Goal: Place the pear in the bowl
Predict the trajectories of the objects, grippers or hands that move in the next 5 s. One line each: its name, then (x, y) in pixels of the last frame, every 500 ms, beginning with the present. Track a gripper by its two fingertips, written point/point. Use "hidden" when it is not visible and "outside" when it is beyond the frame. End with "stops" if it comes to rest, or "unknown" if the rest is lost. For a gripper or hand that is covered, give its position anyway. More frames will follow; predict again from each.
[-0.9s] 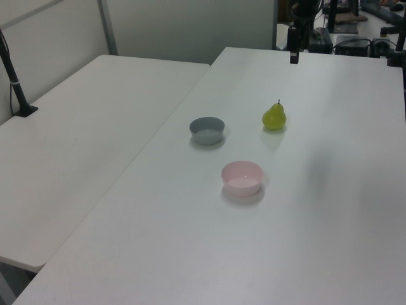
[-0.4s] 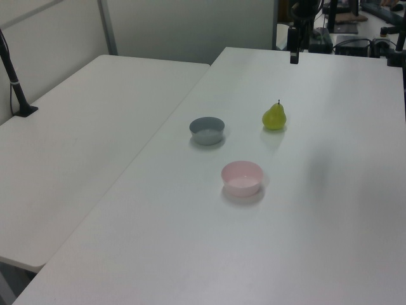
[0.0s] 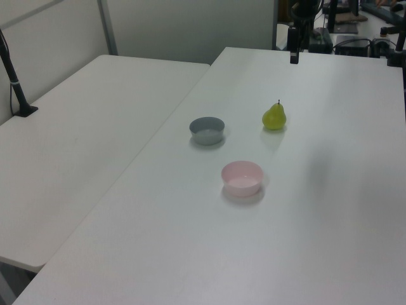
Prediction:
gripper: (304, 50)/(294, 63) (305, 49)/(295, 63) (305, 49)/(295, 62) (305, 49)/(295, 62) (307, 48)/(296, 61) (299, 53)/(292, 66) (284, 80)/(278, 93) (280, 103)/(275, 117) (278, 111)/(273, 125) (276, 112)/(272, 127) (276, 114)/(272, 127)

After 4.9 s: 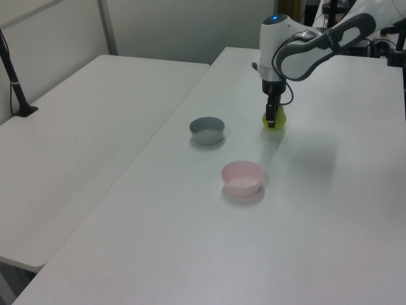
green pear: (275, 118) (277, 92) (270, 83) (257, 120) (245, 153) (243, 166) (242, 175) stops
gripper: (276, 114)/(272, 127) (279, 97)/(275, 110) (274, 73)/(270, 86) (259, 117)/(256, 134) (245, 150)/(240, 167) (244, 161)/(239, 179) (243, 165)/(238, 185) (243, 163)/(237, 185) (248, 132)/(240, 152) (274, 67)/(268, 84) (300, 39)/(291, 53)

